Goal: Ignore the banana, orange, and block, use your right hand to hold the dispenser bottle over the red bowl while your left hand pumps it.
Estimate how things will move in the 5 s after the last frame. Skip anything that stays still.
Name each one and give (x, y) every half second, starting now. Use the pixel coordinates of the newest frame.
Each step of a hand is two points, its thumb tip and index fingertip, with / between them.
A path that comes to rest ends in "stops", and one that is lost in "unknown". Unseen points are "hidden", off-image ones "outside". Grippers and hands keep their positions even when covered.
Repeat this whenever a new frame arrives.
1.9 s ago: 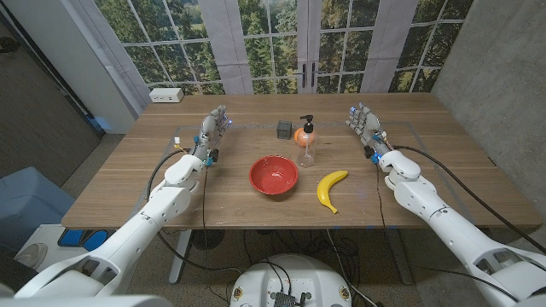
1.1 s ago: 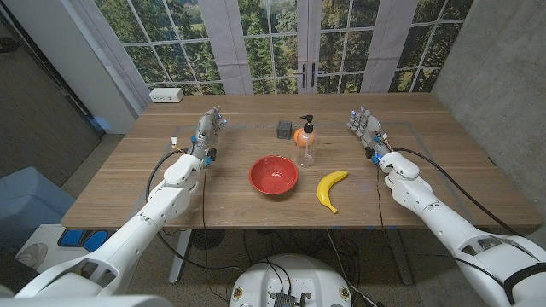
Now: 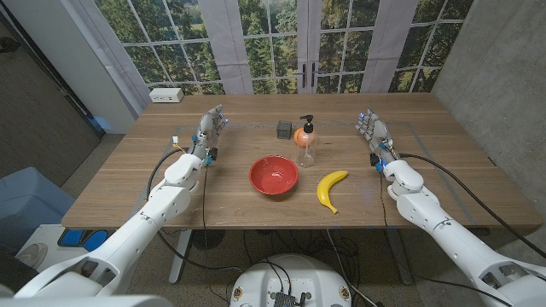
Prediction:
right robot hand: (369, 110)/(361, 115) (373, 112)/(365, 117) (376, 115)/(369, 119) (377, 117)/(371, 121) (376, 118)/(371, 121) (371, 120)/(368, 123) (365, 121)/(363, 124) (358, 122)/(357, 125) (352, 123)/(352, 125) (346, 123)/(346, 126) (339, 124)/(341, 127)

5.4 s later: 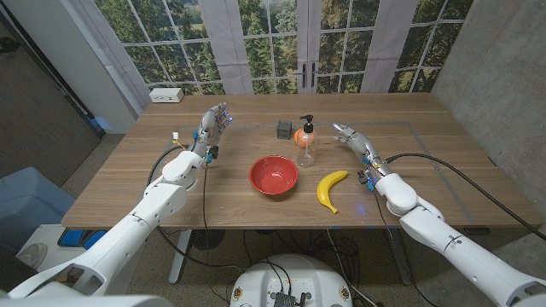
right robot hand: (334, 125)/(337, 127) (331, 126)/(334, 126) (327, 130)/(330, 125) (320, 135)/(327, 125) (312, 139)/(322, 124) (307, 142)/(318, 123) (303, 142)/(315, 122) (301, 142)/(312, 122) (298, 142)/(310, 123) (296, 142)/(308, 124) (294, 142)/(306, 126)

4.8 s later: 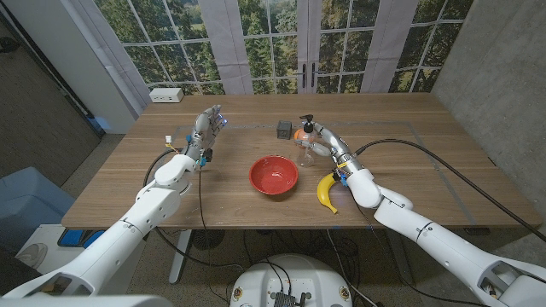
clear pump dispenser bottle: (305, 144) (307, 144) (309, 145) (311, 144) (314, 140) (317, 134) (319, 131) (321, 133) (323, 135) (325, 138) (327, 140)
right robot hand: (295, 142)/(307, 125) (294, 142)/(306, 127) (294, 142)/(306, 129) (296, 141)/(308, 129) (299, 136)/(311, 125) (303, 130)/(313, 120) (305, 129)/(316, 118) (306, 130)/(317, 119) (308, 132)/(319, 121) (310, 135)/(322, 124) (312, 138)/(324, 126)

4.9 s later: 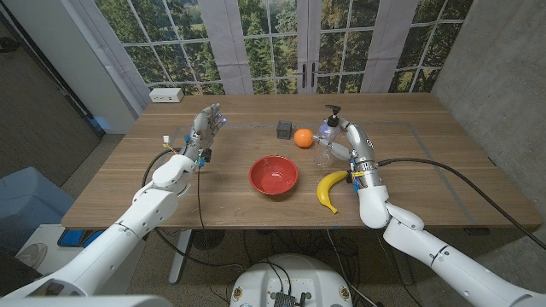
clear pump dispenser bottle: (327, 140) (327, 142) (326, 143) (322, 143) (317, 144) (312, 145) (309, 145) (305, 146) (302, 146) stops
right robot hand: (312, 137)/(324, 125) (313, 138)/(325, 126) (312, 139)/(324, 126) (308, 141)/(320, 126) (302, 142)/(314, 127) (298, 143)/(309, 126) (293, 144)/(305, 126) (288, 146)/(300, 127) (284, 148)/(295, 128) stops

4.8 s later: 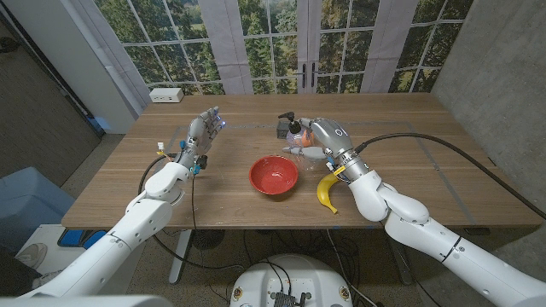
left robot hand: (211, 113)/(218, 107) (213, 108)/(220, 102) (219, 100)/(225, 93) (231, 90)/(237, 82) (245, 84)/(249, 75) (259, 84)/(263, 73) (273, 84)/(277, 70) (287, 89)/(292, 73) (298, 96)/(303, 79) (305, 104)/(309, 87) (309, 110)/(313, 92)

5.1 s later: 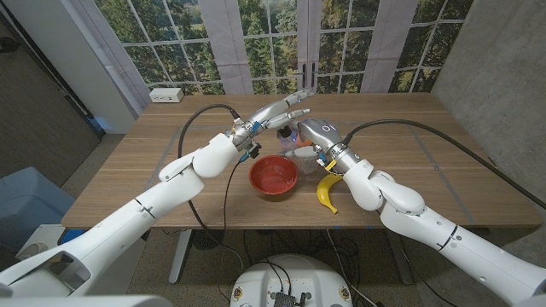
left robot hand: (310, 110)/(314, 93) (313, 115)/(317, 98) (316, 114)/(320, 98) (315, 114)/(319, 96) (313, 110)/(316, 90) (308, 99)/(309, 76) (310, 102)/(312, 79) (316, 110)/(320, 88) (319, 113)/(323, 91) (321, 115)/(325, 93) (323, 116)/(328, 95)

